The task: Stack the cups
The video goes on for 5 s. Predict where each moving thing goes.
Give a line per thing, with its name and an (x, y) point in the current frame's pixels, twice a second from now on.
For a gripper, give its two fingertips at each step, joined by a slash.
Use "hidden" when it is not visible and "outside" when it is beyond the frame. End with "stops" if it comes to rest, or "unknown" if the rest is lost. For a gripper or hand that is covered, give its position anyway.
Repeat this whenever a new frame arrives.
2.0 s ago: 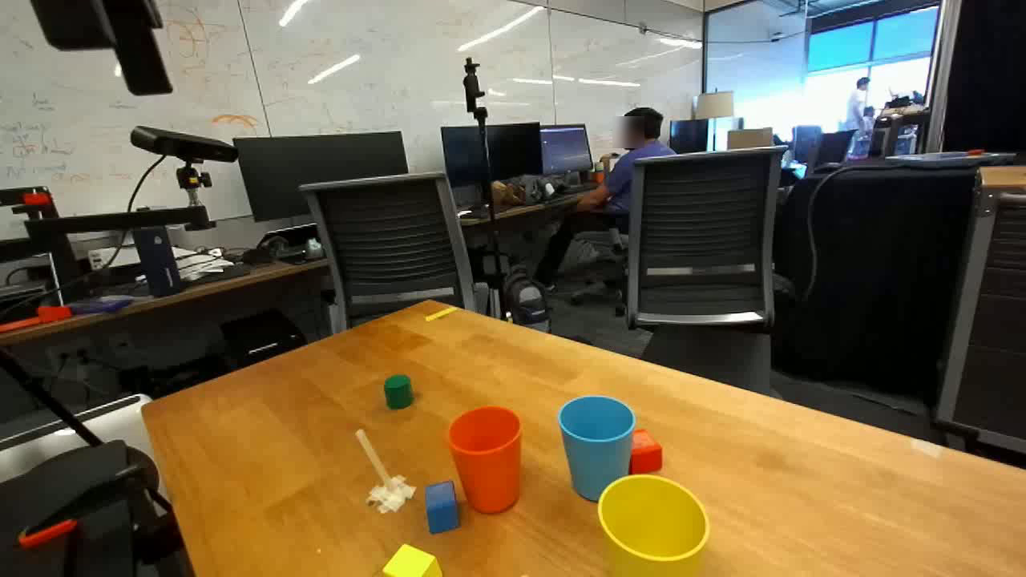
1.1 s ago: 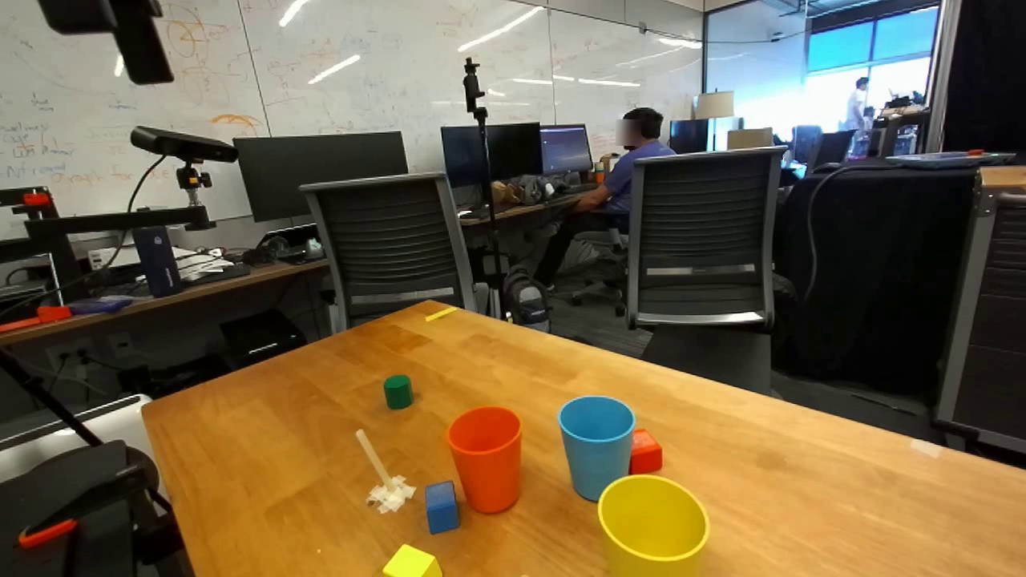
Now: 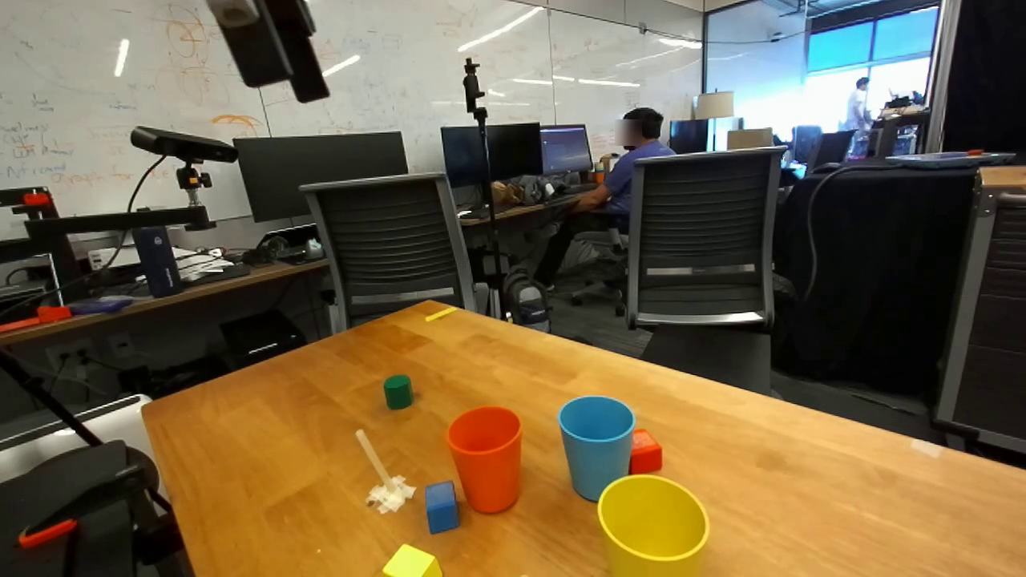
gripper: (270, 79)/(313, 99) (433, 141)/(448, 131) (530, 202)/(545, 167) (601, 251)/(617, 203) (659, 314)/(672, 255) (677, 377)/(688, 311) (675, 436)/(686, 363) (670, 485)/(680, 407) (664, 507)/(672, 429) (661, 515)/(667, 439) (671, 535)/(673, 461)

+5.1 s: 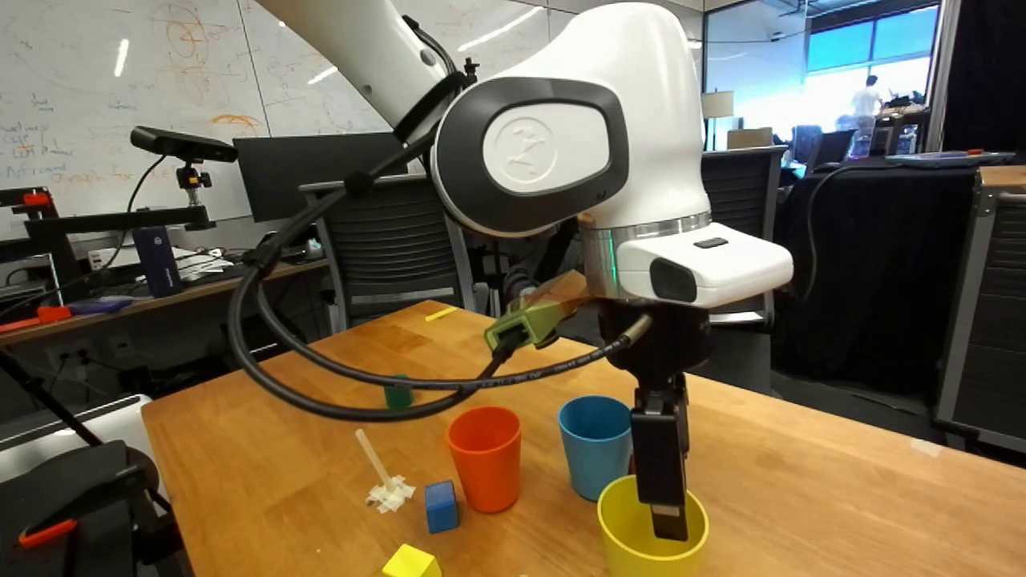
yellow cup: (652, 540) (652, 540) (652, 540) (654, 509) (656, 479) (639, 430) (608, 368) (578, 307) (577, 330) (586, 352) (598, 362)
gripper: (673, 536)/(674, 462) (666, 529)/(666, 461) (648, 519)/(649, 489) (647, 498)/(648, 495) (656, 464)/(656, 461) (645, 342)/(645, 340) (602, 262)/(602, 260) (579, 266)/(579, 265) (579, 296)/(579, 295) (588, 319)/(588, 317) (597, 330)/(597, 328)

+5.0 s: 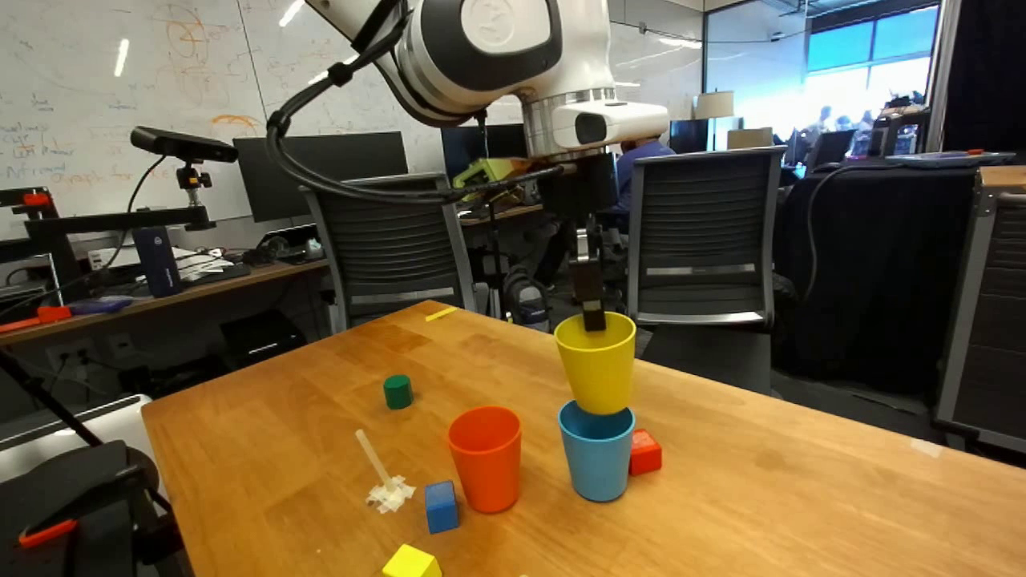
yellow cup: (598, 362) (596, 395) (595, 428) (596, 430) (596, 430) (596, 430) (596, 430) (596, 430) (596, 430) (601, 432) (607, 432)
gripper: (597, 330)/(597, 328) (600, 348)/(600, 347) (600, 357)/(600, 345) (599, 355)/(600, 327) (603, 292)/(601, 266) (587, 278)/(588, 253) (592, 336)/(592, 306) (599, 402)/(599, 368) (611, 436)/(608, 400) (608, 454)/(607, 437) (605, 448)/(605, 446)

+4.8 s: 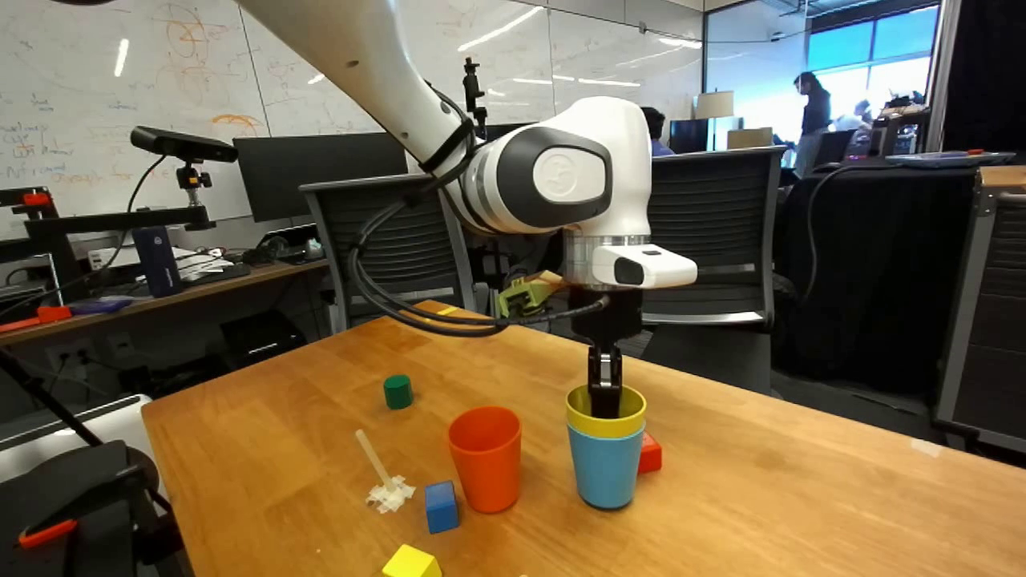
yellow cup: (606, 436) (608, 425) (603, 386) (565, 348) (506, 354) (471, 374) (469, 392) (476, 400) (485, 400) (496, 401) (503, 419)
blue cup: (606, 457) (608, 446) (605, 408) (566, 370) (508, 376) (473, 395) (471, 413) (479, 421) (487, 420) (498, 422) (504, 435)
orange cup: (486, 458) (486, 458) (486, 458) (486, 458) (486, 458) (486, 458) (485, 459) (487, 458) (492, 454) (501, 449) (507, 453)
gripper: (605, 449)/(605, 446) (607, 444)/(607, 441) (612, 405)/(611, 403) (575, 365)/(575, 362) (515, 368)/(515, 366) (476, 390)/(476, 387) (470, 406)/(470, 403) (484, 414)/(484, 412) (492, 415)/(491, 409) (506, 427)/(499, 403) (502, 435)/(490, 399)

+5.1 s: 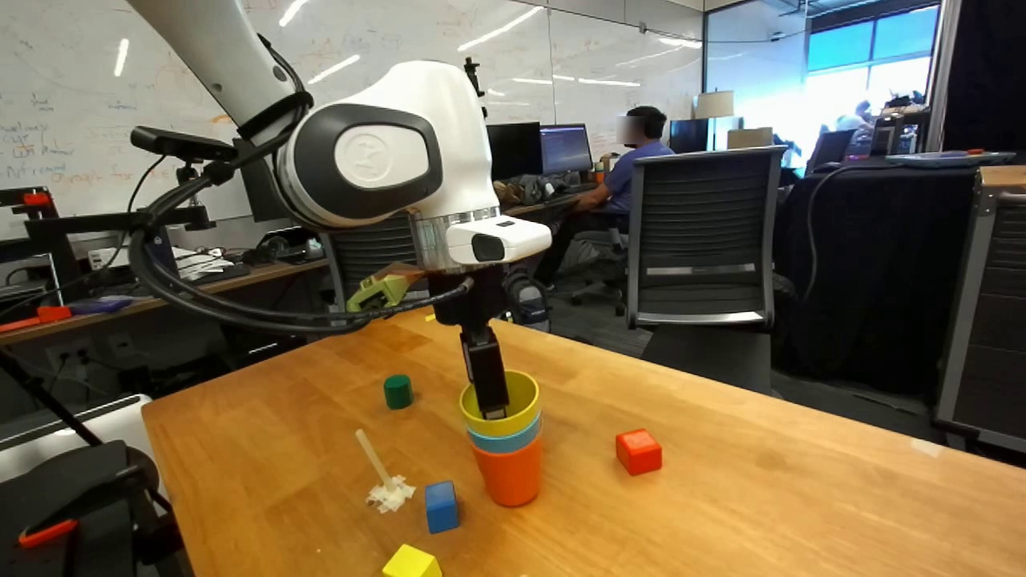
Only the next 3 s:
gripper: (500, 437)/(488, 400) (492, 434)/(480, 396) (499, 405)/(486, 369) (511, 385)/(498, 348) (483, 377)/(466, 339) (411, 413)/(390, 372) (408, 413)/(387, 372)

